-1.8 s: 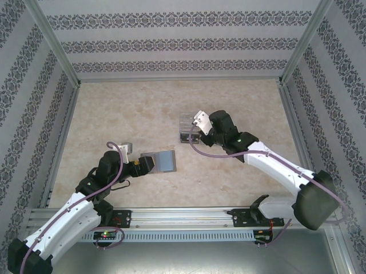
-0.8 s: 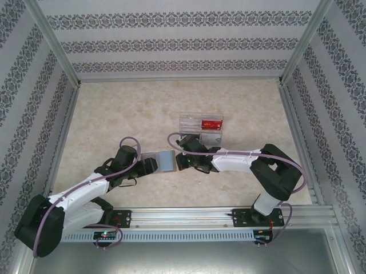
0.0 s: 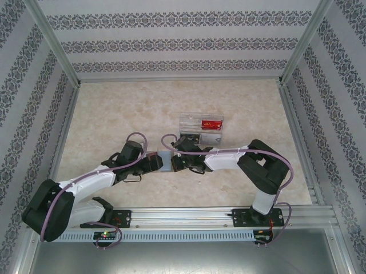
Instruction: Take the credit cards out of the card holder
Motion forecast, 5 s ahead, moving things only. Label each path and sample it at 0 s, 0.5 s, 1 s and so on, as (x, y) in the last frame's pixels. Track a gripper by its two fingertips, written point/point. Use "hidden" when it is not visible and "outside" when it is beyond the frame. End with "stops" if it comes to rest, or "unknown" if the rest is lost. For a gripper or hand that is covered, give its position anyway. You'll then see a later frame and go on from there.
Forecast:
red VIP card: (150, 162) (149, 162) (148, 162) (148, 161) (149, 161) (150, 161) (151, 160) (151, 159) (155, 159) (163, 154) (176, 144)
robot's left gripper: (149, 163)/(161, 157) (154, 158)/(166, 153) (143, 155)/(151, 151) (140, 160)/(148, 157) (143, 161)/(151, 157) (143, 161)/(150, 157) (145, 160)/(152, 157) (145, 160)/(152, 157) (145, 161)/(152, 157) (144, 161)/(151, 158) (142, 160)/(152, 155)
robot's right gripper: (172, 161)/(172, 161) (171, 161)/(172, 160) (164, 157)/(167, 157) (155, 160)/(158, 160) (154, 163)/(157, 163) (153, 163)/(156, 163) (154, 162)/(156, 162) (155, 161)/(155, 161) (159, 160)/(159, 160) (167, 156)/(167, 156) (178, 146)/(178, 146)

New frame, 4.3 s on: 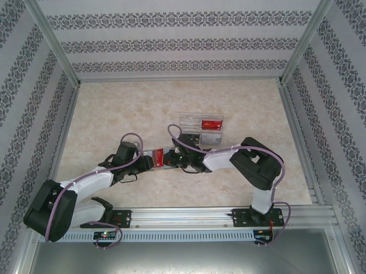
red VIP card: (158, 158) (171, 148) (184, 138) hidden (210, 124) hidden (211, 126) stops
robot's left gripper: (145, 161)/(152, 157) (143, 161)/(151, 157) (140, 158)/(154, 151) (138, 156)/(151, 150) (137, 156)/(150, 151) (137, 157)/(150, 151) (137, 157)/(150, 151) (137, 157)/(150, 151) (143, 159)/(147, 157) (150, 156)/(150, 156) (157, 160)/(157, 160)
robot's right gripper: (162, 158)/(162, 158) (174, 152)/(174, 152) (186, 139)/(187, 139) (205, 131)/(205, 131) (215, 127)/(215, 126) (216, 122)/(216, 122) (214, 121)/(216, 114) (213, 110)/(216, 106) (199, 134)/(199, 134) (204, 142)/(205, 142) (206, 143)/(207, 143)

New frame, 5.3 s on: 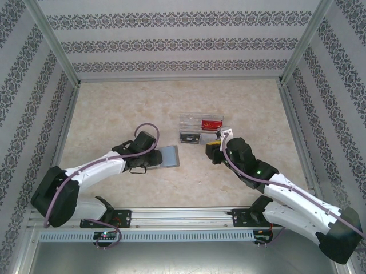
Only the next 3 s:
robot's left gripper: (151, 155)/(159, 153) (117, 125)/(139, 116) (77, 130)/(97, 120) (86, 129)/(105, 121) (98, 131)/(117, 126) (104, 130)/(123, 126) (105, 129)/(124, 126)
robot's right gripper: (206, 143)/(210, 141) (220, 134)/(240, 136) (247, 126)/(268, 132) (243, 121)/(263, 124) stops

